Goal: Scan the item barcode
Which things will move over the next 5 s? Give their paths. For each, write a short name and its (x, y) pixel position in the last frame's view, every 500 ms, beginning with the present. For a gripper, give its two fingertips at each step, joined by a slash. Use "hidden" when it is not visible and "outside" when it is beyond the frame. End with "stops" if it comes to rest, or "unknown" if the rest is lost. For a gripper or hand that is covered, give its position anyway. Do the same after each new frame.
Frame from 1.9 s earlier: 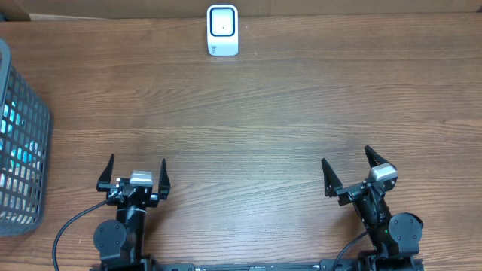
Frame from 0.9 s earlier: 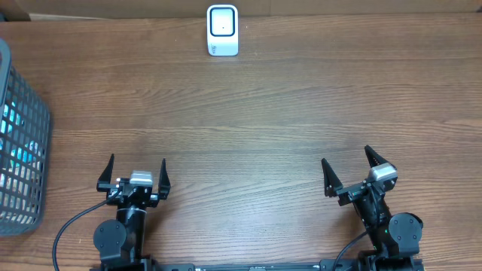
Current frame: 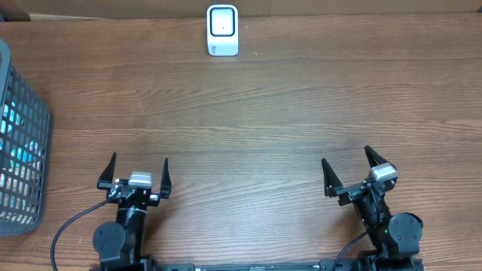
robot's left gripper: (119, 153)/(162, 158) (104, 142)/(152, 145) (100, 106)/(149, 110) (114, 105)/(159, 109) (92, 115)/(136, 105) (80, 119)/(125, 105) (71, 113)/(117, 97) outside/(37, 86) outside outside outside

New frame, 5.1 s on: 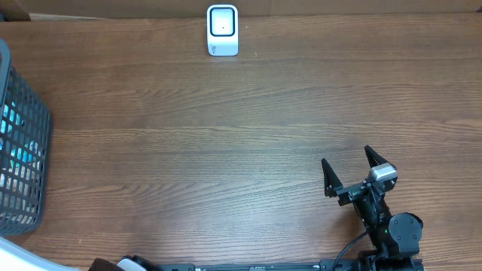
robot's left gripper: outside outside outside outside outside outside outside/(5, 184) outside outside outside outside/(1, 192)

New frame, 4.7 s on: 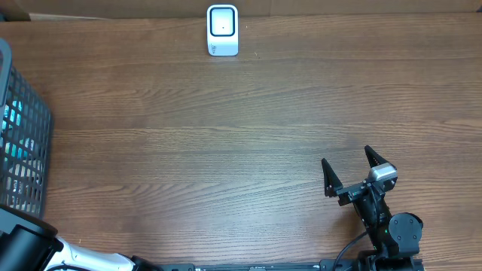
beige and brown snack pouch: hidden hidden hidden hidden (97, 48) (157, 85) (175, 121) (182, 136) stops
robot's left gripper: outside (0, 196)/(1, 194) outside outside (74, 11)/(77, 10) (157, 78)/(159, 78) (173, 116)/(176, 117) (155, 87)/(189, 92) outside/(35, 29) outside outside

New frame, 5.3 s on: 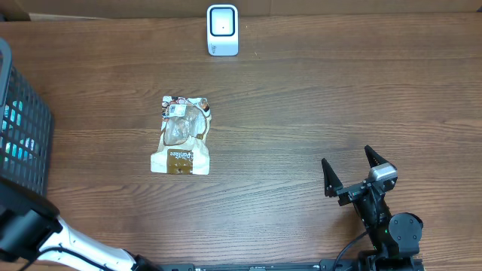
jar with green lid: hidden hidden hidden hidden hidden hidden hidden (133, 131) (198, 145) (230, 153) (230, 147)
robot's left gripper: outside outside outside outside outside outside (85, 101)/(105, 90) (125, 146)/(142, 137) (197, 156)/(208, 144) (239, 166)/(248, 151) (233, 173)/(247, 140)

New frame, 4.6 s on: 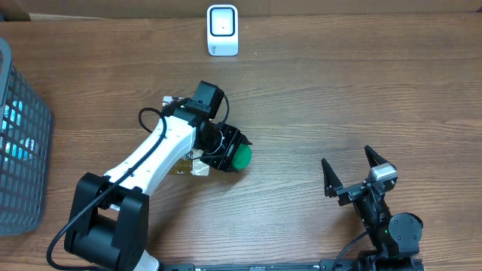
jar with green lid: (236, 154) (228, 144) (224, 140) stops
teal tissue pack: (16, 151) (16, 151) (16, 151) (16, 151) (16, 151) (16, 151) (16, 151) (21, 149) (25, 146) (26, 144) hidden
robot's left gripper: (238, 166)/(246, 151) (236, 164)/(250, 130) (236, 66)/(243, 34) (115, 1)/outside outside outside outside outside/(13, 127) (22, 146)/(22, 146) outside (40, 45)/(40, 45)

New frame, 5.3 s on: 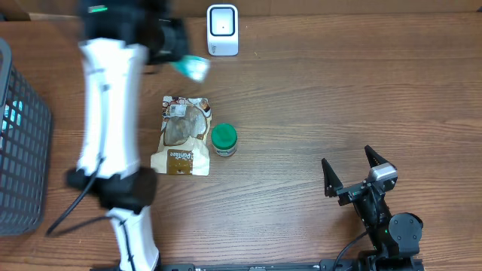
teal tissue pack: (191, 68) (239, 103) (261, 120) stops
robot's left gripper: (180, 52)/(181, 52) (249, 96)/(260, 97) (200, 48)/(225, 47) outside outside outside outside outside (83, 68)/(83, 68) (254, 115)/(254, 115) (208, 80)/(230, 79)

